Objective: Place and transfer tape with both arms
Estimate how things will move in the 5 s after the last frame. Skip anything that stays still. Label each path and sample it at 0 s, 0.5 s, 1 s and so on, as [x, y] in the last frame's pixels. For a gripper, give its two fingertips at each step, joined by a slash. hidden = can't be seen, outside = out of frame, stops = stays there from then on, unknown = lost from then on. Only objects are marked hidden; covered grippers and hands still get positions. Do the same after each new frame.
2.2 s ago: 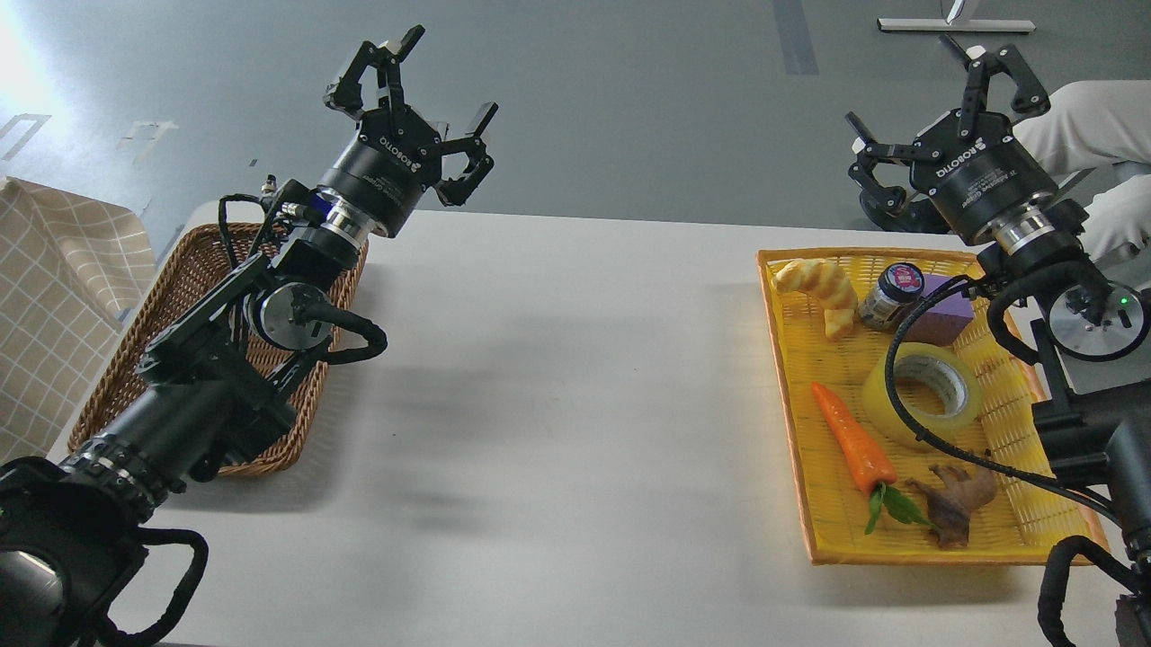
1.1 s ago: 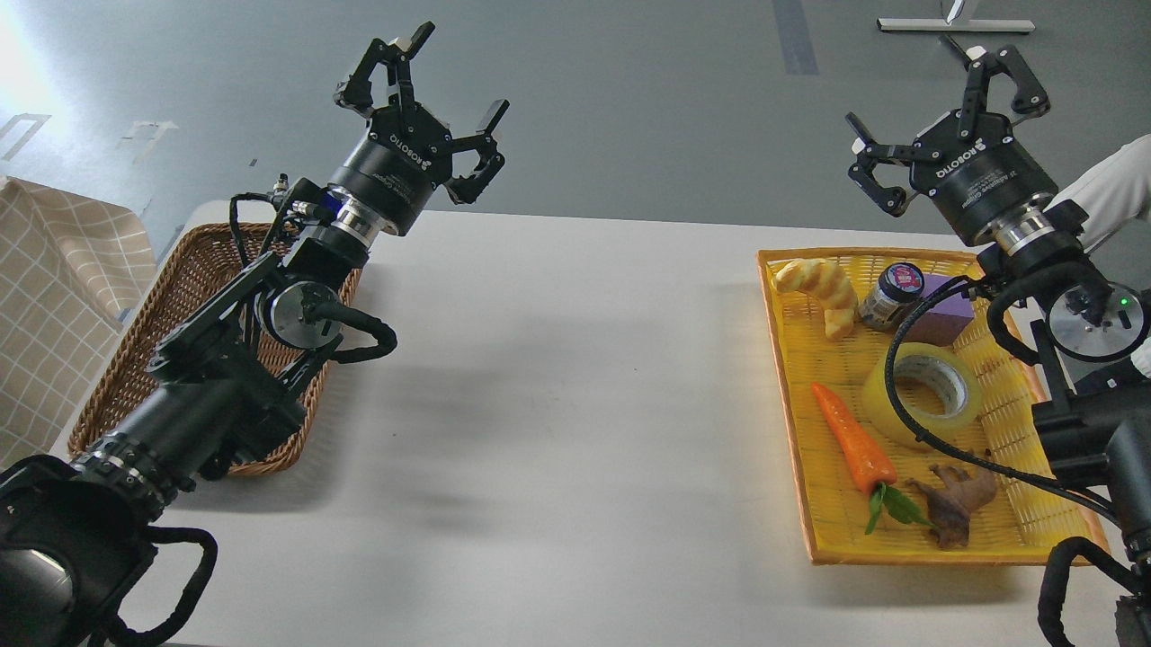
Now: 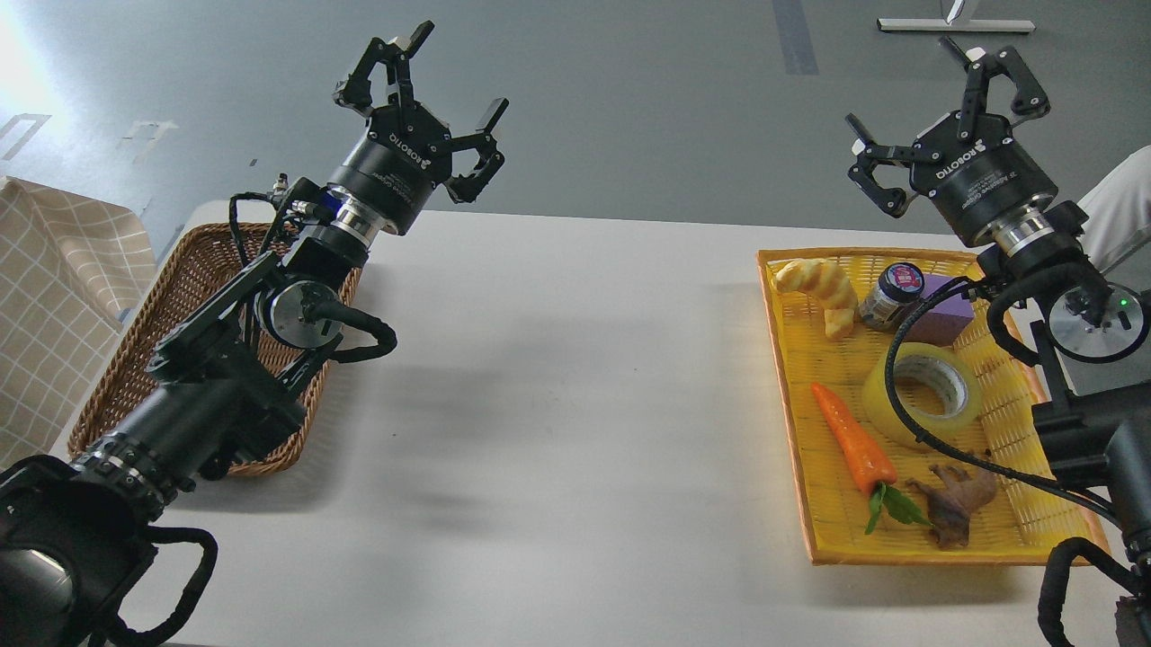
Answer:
robot's right gripper: [942, 42]/[856, 113] [941, 46]/[855, 116] [938, 47]/[853, 118] [899, 72]/[836, 152] [877, 103]/[875, 181] [913, 128]/[956, 180] [952, 162]/[1011, 199] [969, 220]/[1052, 227] [935, 297]/[1015, 294] [942, 353]/[1022, 347] [926, 363]/[998, 359]

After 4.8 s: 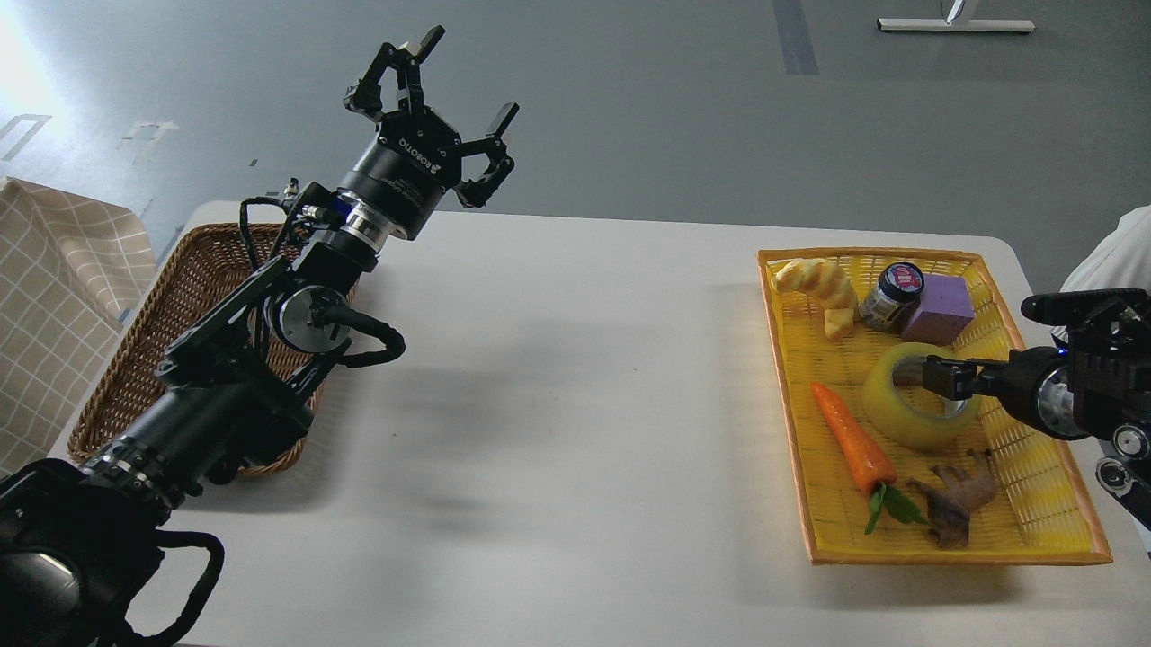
yellow tape roll: [921, 394] [921, 394] [921, 394] [920, 395] [910, 383] [901, 276] [771, 259] [674, 289] [639, 322] [604, 355] [599, 369]
robot's right gripper: [934, 361]/[1009, 357] [921, 379]/[983, 374] [927, 381]/[967, 378] [937, 378]/[963, 377] [948, 372]/[948, 372] [944, 269]/[944, 269] [837, 213]/[837, 213] [682, 289]/[682, 289] [623, 334]/[623, 334] [607, 348]/[607, 348] [628, 350]/[628, 350]

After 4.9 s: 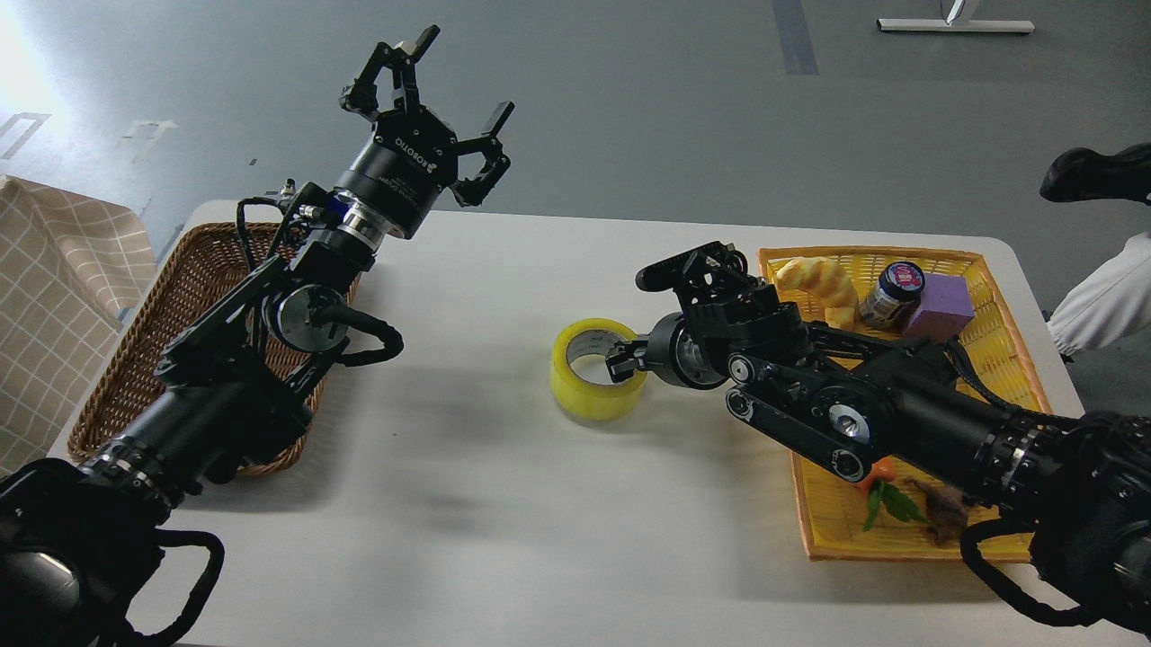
robot's left gripper: [431, 33]/[501, 101] [431, 34]/[500, 102] [428, 34]/[497, 103] [429, 34]/[498, 102] [426, 29]/[495, 98] [414, 22]/[484, 92] [411, 18]/[482, 88] [419, 24]/[488, 94] [420, 30]/[489, 100] [432, 32]/[494, 105] [457, 14]/[505, 95]
robot's right gripper: [627, 348]/[627, 348] [610, 355]/[643, 343] [593, 358]/[648, 338] [605, 280]/[671, 263] [720, 154]/[778, 176] [869, 42]/[852, 131] outside/[965, 46] [963, 19]/[859, 90] [936, 45]/[839, 118] [943, 48]/[846, 120] [950, 50]/[853, 122]

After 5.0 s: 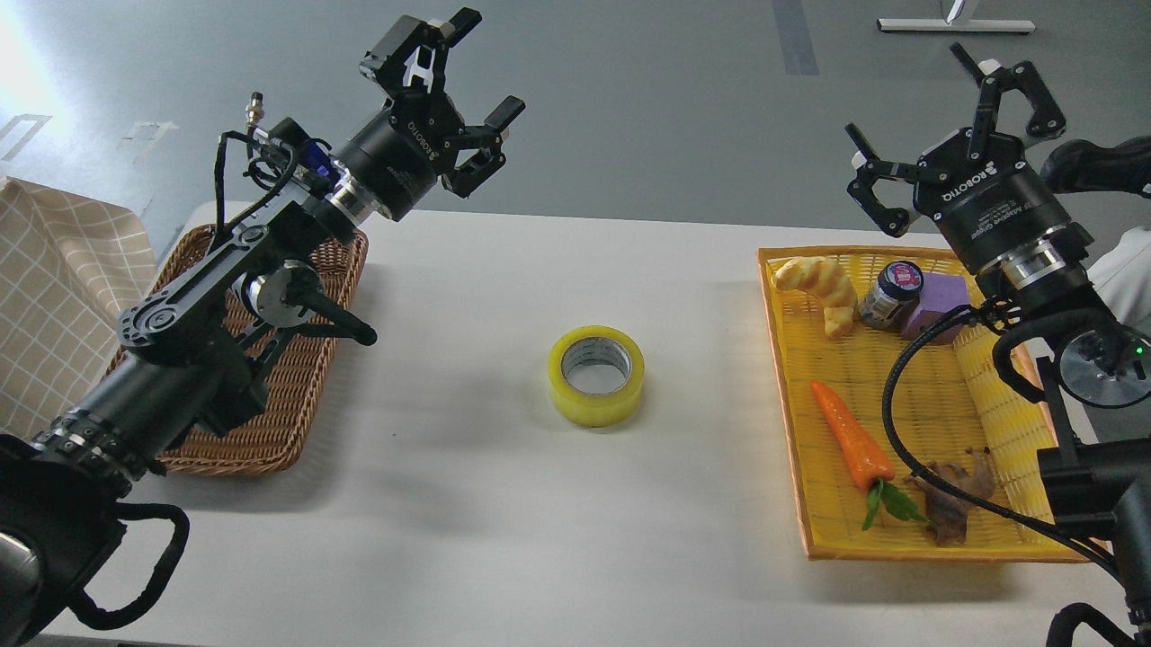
yellow tape roll: [597, 376] [597, 376] [597, 376] [597, 376] [597, 376] [597, 376] [597, 376] [593, 338] [585, 274] [469, 207] [341, 220]
robot's left gripper: [468, 15]/[511, 96] [600, 118]/[568, 147] [599, 253]/[546, 230] [605, 290]/[553, 252] [612, 334]/[561, 297] [604, 345]/[553, 308] [596, 359]/[552, 327] [574, 341]/[574, 341] [598, 273]/[598, 273] [459, 181]/[459, 181] [302, 186]/[302, 186]
robot's right gripper: [952, 50]/[855, 122] [960, 54]/[863, 126] [972, 57]/[875, 130] [975, 61]/[879, 134] [966, 101]/[875, 169] [964, 119]/[874, 184] stops

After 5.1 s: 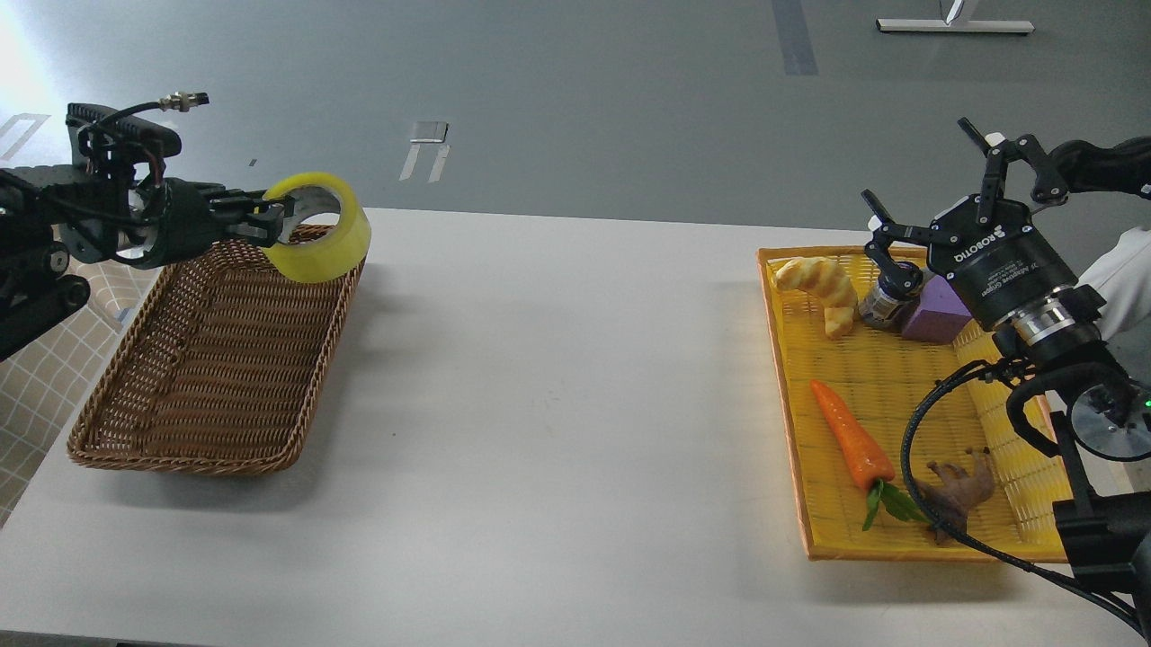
yellow tape roll: [315, 228] [258, 296] [227, 329] [237, 334] [245, 338] [248, 347] stops
robot's left gripper: [286, 200]/[286, 200] [225, 271]/[225, 271] [196, 302]/[196, 302] [200, 313]/[200, 313] [213, 317]/[212, 316] [237, 327]/[191, 317] [257, 296]/[203, 288] [325, 89]/[284, 118] outside outside outside/[470, 65]
robot's right gripper: [961, 124]/[872, 188] [959, 128]/[871, 192] [958, 128]/[870, 192] [957, 131]/[869, 195] [958, 135]/[871, 199] [958, 138]/[871, 201] [960, 139]/[872, 201] [963, 132]/[874, 195] [987, 96]/[893, 164] [1009, 32]/[908, 107] [1004, 13]/[905, 91]

